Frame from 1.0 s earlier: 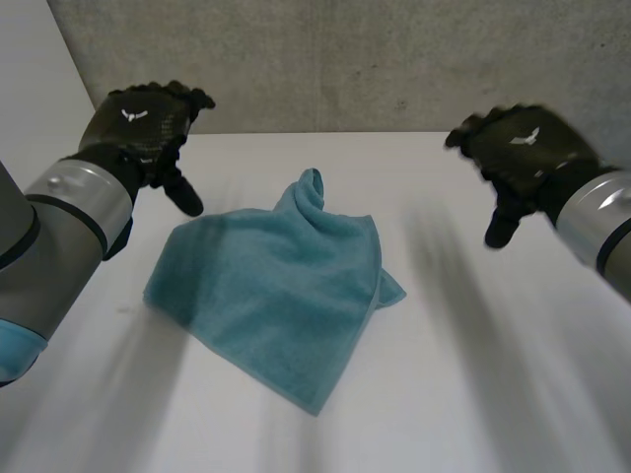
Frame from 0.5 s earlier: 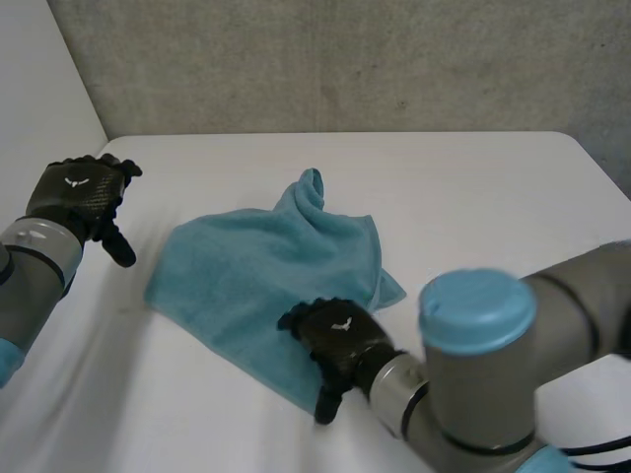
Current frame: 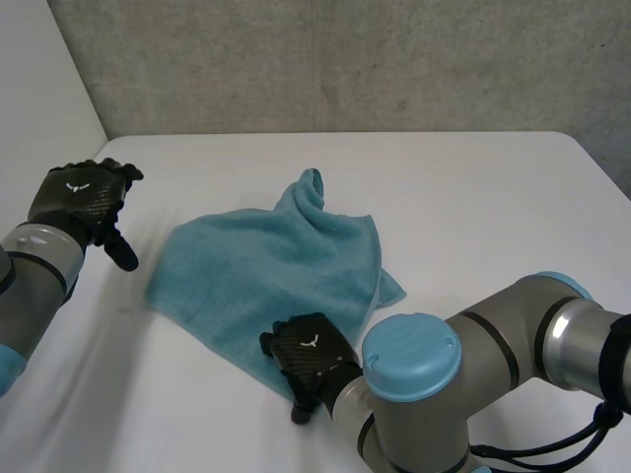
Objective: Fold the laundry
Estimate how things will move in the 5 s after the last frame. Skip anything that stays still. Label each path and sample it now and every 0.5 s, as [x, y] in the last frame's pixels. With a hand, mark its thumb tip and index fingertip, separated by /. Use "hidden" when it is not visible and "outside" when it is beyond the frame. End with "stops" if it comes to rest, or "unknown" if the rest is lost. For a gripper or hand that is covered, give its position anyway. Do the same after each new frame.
teal towel: [277, 286] [276, 275] [287, 258] [325, 225] [345, 201] [345, 180] [336, 197] [328, 238] [320, 279] [316, 277] [336, 268]
left robot hand: [132, 265]/[141, 177] [134, 269]/[144, 181] [151, 283]/[158, 196] [199, 318]/[195, 235] [250, 291]/[246, 232] [203, 164]/[206, 128] [168, 147]/[171, 109] [184, 246]/[180, 193] [201, 346]/[189, 276] [190, 342]/[184, 302] [188, 316]/[190, 276]
right robot hand: [299, 418]/[267, 352] [320, 371]/[292, 320] [343, 290]/[318, 246] [371, 136]/[349, 87] [383, 88]/[363, 40] [452, 93]/[436, 47] [491, 136]/[478, 95] [485, 181]/[474, 147] [479, 227]/[470, 198] [487, 224]/[478, 196] [519, 201]/[508, 172]

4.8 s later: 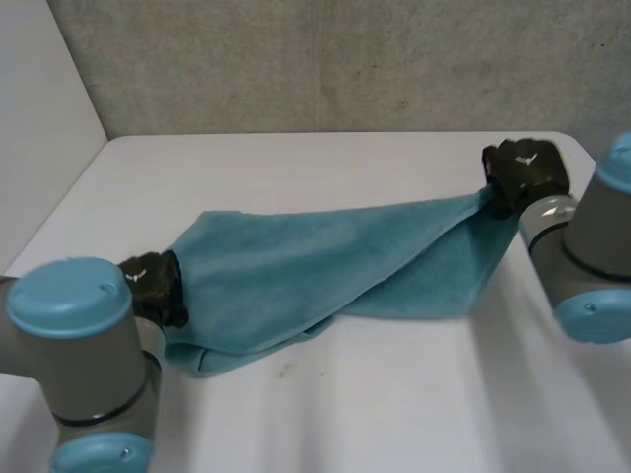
teal towel: [320, 271] [360, 264] [362, 270] [347, 264] [332, 261] [338, 283] [342, 301] [336, 298] [337, 142] [339, 75] [336, 135]
left robot hand: [182, 320]/[179, 296] [195, 308]/[205, 246] [215, 331]/[222, 292] [194, 248]/[197, 221] [176, 173]/[176, 152] [208, 232]/[210, 208] [227, 282]/[230, 255] [185, 275]/[188, 251] outside outside outside
right robot hand: [499, 212]/[490, 184] [550, 184]/[534, 154] [562, 197]/[550, 171] [591, 164]/[576, 131] [611, 138]/[593, 98] [580, 186]/[564, 152] [555, 225]/[540, 196] [556, 237]/[536, 207] outside outside outside

